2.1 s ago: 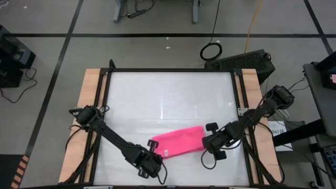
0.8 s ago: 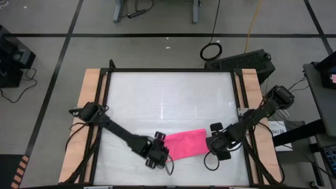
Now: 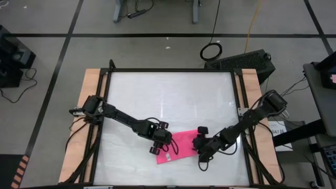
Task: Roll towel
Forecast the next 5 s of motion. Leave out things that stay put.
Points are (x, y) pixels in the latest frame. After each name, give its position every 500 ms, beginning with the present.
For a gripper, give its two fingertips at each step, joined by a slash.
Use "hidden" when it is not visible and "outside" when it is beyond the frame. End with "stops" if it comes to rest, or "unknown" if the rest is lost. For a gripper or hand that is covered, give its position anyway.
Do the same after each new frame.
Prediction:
pink towel: (180, 146) (181, 142) (181, 133) (182, 131) (182, 131) (182, 130) (183, 129) stops
robot's left gripper: (166, 137)/(164, 144) (162, 135)/(161, 141) (169, 140)/(169, 146) (170, 134)/(170, 141) (178, 123)/(176, 129) (175, 124)/(174, 130) (171, 122)/(171, 128) (171, 118)/(171, 124) (173, 129)/(171, 135) (170, 141)/(167, 147) (170, 142)/(166, 148)
robot's right gripper: (192, 149)/(192, 143) (196, 143)/(196, 138) (194, 125)/(193, 119) (188, 122)/(188, 117) (185, 129)/(187, 124) (186, 132)/(188, 127) (189, 124)/(190, 119) (191, 128)/(191, 123) (189, 140)/(188, 133) (190, 158)/(188, 152) (188, 154)/(186, 148)

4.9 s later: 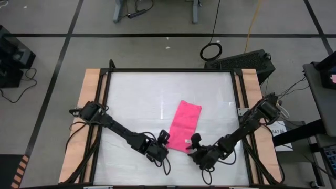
pink towel: (184, 127) (184, 127) (184, 127) (185, 128) (186, 129) (187, 129) (188, 129) (188, 129) (188, 129) (189, 129) (191, 131)
robot's left gripper: (169, 142)/(166, 147) (171, 140)/(168, 145) (172, 141)/(170, 146) (171, 144)/(170, 145) (172, 143)/(169, 147) (170, 144)/(167, 148) (174, 150)/(171, 154) (175, 149)/(172, 153) (173, 151)/(173, 152) (175, 154)/(175, 154) (178, 153)/(178, 153)
robot's right gripper: (188, 154)/(186, 148) (187, 154)/(186, 148) (187, 153)/(187, 149) (187, 152)/(187, 152) (188, 154)/(188, 154) (190, 150)/(190, 150) (192, 148)/(192, 148) (192, 148)/(192, 148) (192, 148)/(192, 148) (196, 155)/(196, 155) (199, 155)/(199, 155)

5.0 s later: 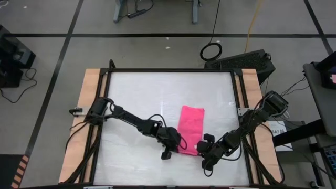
robot's right gripper: (199, 155)/(199, 155) (202, 160)/(201, 156) (200, 161)/(199, 156) (197, 160)/(196, 153) (193, 156)/(193, 154) (194, 155)/(194, 155) (198, 152)/(198, 152) (196, 150)/(196, 150) (193, 151)/(193, 151) stops

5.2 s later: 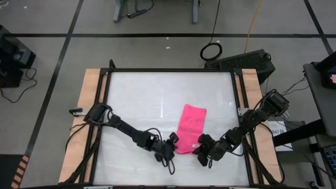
robot's right gripper: (193, 152)/(193, 152) (194, 155)/(194, 155) (197, 159)/(197, 159) (198, 163)/(199, 161) (200, 168)/(198, 163) (195, 164)/(193, 160) (194, 160)/(191, 156) (195, 153)/(193, 150) (196, 152)/(194, 149) (198, 150)/(197, 147) (198, 148)/(198, 148)

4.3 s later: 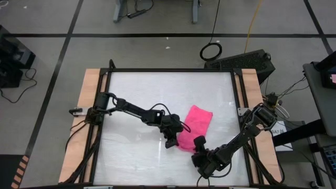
pink towel: (195, 129) (195, 129) (195, 129) (195, 129) (195, 129) (195, 128) (194, 125) (186, 124) (182, 127) (177, 130) (180, 134)
robot's left gripper: (179, 145)/(179, 145) (178, 144)/(178, 147) (179, 138)/(176, 146) (180, 143)/(176, 148) (181, 140)/(176, 145) (182, 138)/(180, 140) (176, 138)/(176, 138) (165, 134)/(165, 134) (156, 135)/(156, 135) (167, 149)/(167, 149) (169, 152)/(169, 152)
robot's right gripper: (197, 152)/(196, 148) (198, 148)/(198, 148) (198, 148)/(198, 148) (198, 149)/(198, 149) (198, 149)/(198, 149) (197, 149)/(197, 149) (197, 146)/(197, 146) (188, 135)/(188, 135) (179, 134)/(179, 134) (188, 147)/(188, 147) (190, 155)/(190, 155)

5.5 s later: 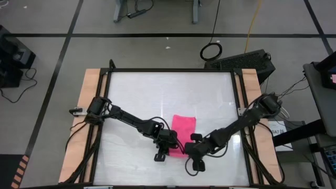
robot's left gripper: (168, 156)/(168, 156) (167, 155)/(167, 155) (166, 154)/(166, 154) (166, 153)/(166, 153) (167, 152)/(167, 152) (167, 152)/(166, 152) (167, 152)/(167, 153) (168, 153)/(167, 156) (167, 141)/(165, 146) (173, 147)/(171, 152) (174, 148)/(171, 152)
robot's right gripper: (191, 157)/(191, 157) (191, 155)/(191, 155) (192, 155)/(192, 153) (197, 161)/(194, 155) (192, 157)/(189, 153) (190, 157)/(188, 153) (189, 155)/(188, 152) (188, 155)/(188, 155) (188, 155)/(188, 155) (184, 152)/(184, 152) (186, 153)/(186, 153)

